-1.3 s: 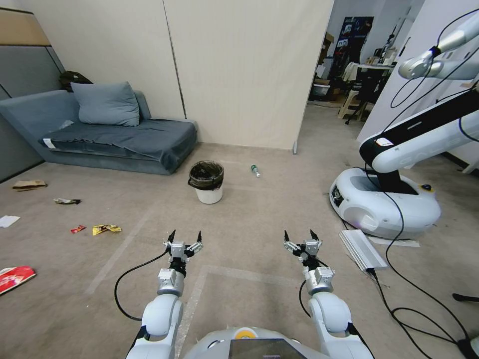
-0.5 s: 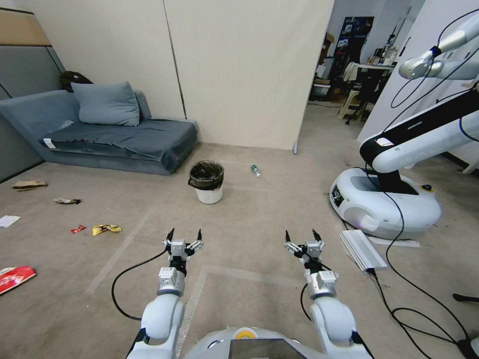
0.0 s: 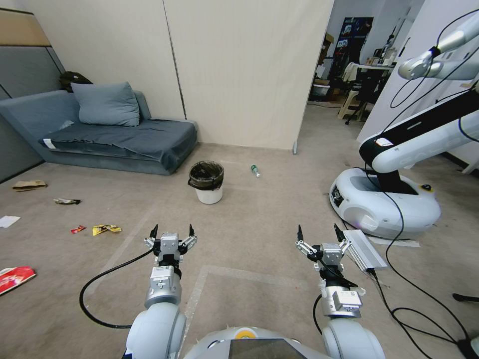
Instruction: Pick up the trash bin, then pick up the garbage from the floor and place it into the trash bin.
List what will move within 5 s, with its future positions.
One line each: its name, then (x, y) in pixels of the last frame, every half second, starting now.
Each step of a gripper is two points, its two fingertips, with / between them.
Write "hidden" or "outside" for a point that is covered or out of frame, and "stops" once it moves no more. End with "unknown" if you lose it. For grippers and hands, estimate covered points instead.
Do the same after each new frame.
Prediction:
white trash bin with black liner: (207, 182) (206, 183) (206, 185) (205, 186) (203, 198) (200, 212) (197, 229) (193, 247) (190, 259) (189, 264) (189, 264)
clear plastic bottle with green label: (255, 171) (255, 172) (256, 173) (256, 174) (258, 182) (260, 192) (262, 203) (264, 213) (265, 221) stops

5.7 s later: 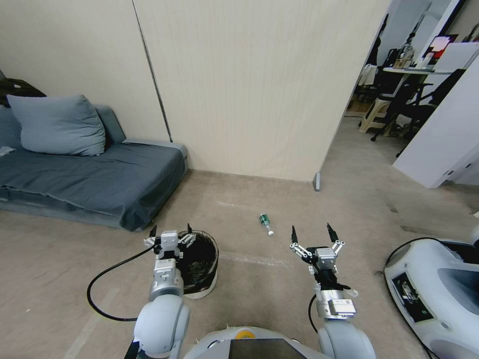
white trash bin with black liner: (189, 264) (189, 264) (189, 264) (189, 264) (189, 264) (192, 265) (196, 265) (200, 266) (200, 259) (199, 252) (202, 248)
robot's left gripper: (155, 228)/(187, 226) (146, 245)/(177, 239) (143, 261)/(173, 253) (145, 269)/(174, 260) (149, 275)/(177, 266) (165, 281)/(181, 275) (173, 281)/(176, 280) (174, 280)/(176, 280) (169, 264)/(170, 264) (166, 250)/(167, 250) (170, 246)/(171, 246)

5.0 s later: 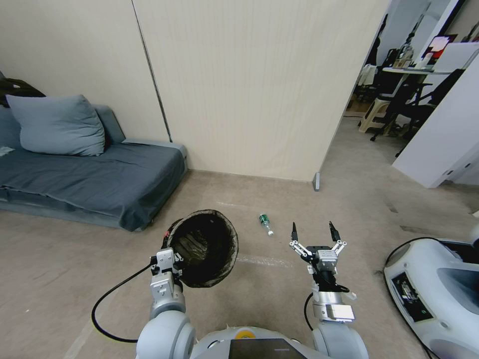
clear plastic bottle with green label: (266, 224) (266, 224) (266, 227) (268, 238) (270, 247) stops
robot's left gripper: (170, 246)/(171, 246) (170, 245)/(171, 245) (169, 245)/(170, 245) (168, 245)/(169, 244) (168, 244)/(168, 244) (167, 244)/(168, 244) (162, 244)/(163, 244) stops
robot's right gripper: (328, 223)/(293, 224) (325, 223)/(291, 225) (324, 224)/(291, 226) (324, 224)/(290, 226) (322, 224)/(289, 227) (319, 225)/(286, 228) (320, 220)/(289, 222) (316, 220)/(287, 221) (296, 226)/(275, 227) (279, 242)/(260, 246) (277, 251)/(259, 257)

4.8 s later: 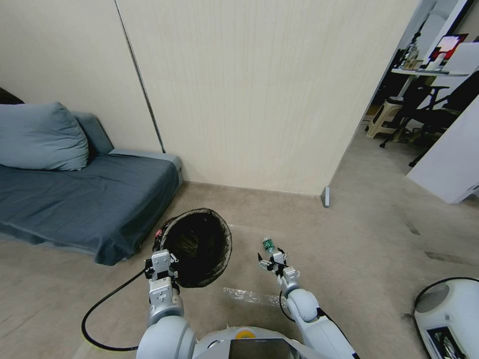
white trash bin with black liner: (195, 248) (192, 249) (191, 250) (190, 249) (189, 249) (189, 249) (190, 249) (192, 250) (193, 251) (195, 251) (203, 254)
clear plastic bottle with green label: (270, 251) (270, 251) (270, 251) (270, 251) (271, 251) (273, 248) (273, 248) (274, 233) (274, 218) (269, 200) (229, 206)
robot's left gripper: (162, 245)/(163, 245) (160, 246)/(160, 246) (158, 247)/(158, 247) (156, 247)/(157, 246) (156, 246)/(156, 246) (156, 247)/(156, 246) (156, 246)/(157, 246) (158, 245)/(159, 245) (159, 246)/(159, 245) (165, 248)/(165, 248) (174, 250)/(174, 249)
robot's right gripper: (276, 249)/(258, 254) (278, 249)/(260, 254) (280, 245)/(263, 250) (280, 248)/(264, 252) (281, 252)/(266, 255) (279, 252)/(272, 254) (276, 253)/(275, 254) (278, 249)/(277, 249) (280, 234)/(279, 234) (272, 206)/(271, 207) (231, 222)/(229, 223)

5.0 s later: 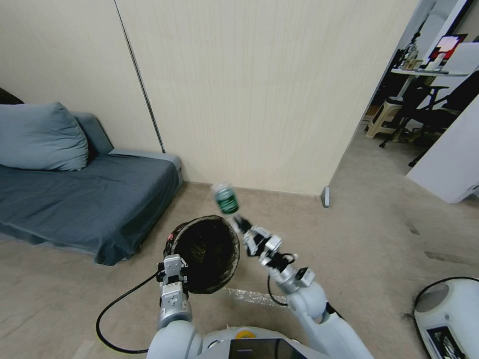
white trash bin with black liner: (203, 254) (204, 254) (205, 254) (206, 254) (211, 260) (215, 266) (214, 265) stops
clear plastic bottle with green label: (229, 206) (206, 232) (207, 240) (209, 249) (213, 260) (215, 267) (215, 266) stops
robot's left gripper: (174, 250)/(174, 249) (174, 249)/(174, 248) (174, 249)/(175, 249) (175, 248)/(176, 248) (176, 249)/(177, 249) (185, 259)/(186, 259) (183, 259)/(184, 259) (181, 256)/(182, 256) stops
robot's right gripper: (231, 222)/(229, 223) (215, 242)/(214, 244) (217, 246)/(216, 248) (223, 243)/(213, 253) (230, 239)/(210, 260) (265, 212)/(237, 226) (313, 225)/(280, 226) (326, 226)/(293, 226) (323, 226)/(291, 225) (320, 226)/(288, 225) (318, 226)/(286, 226)

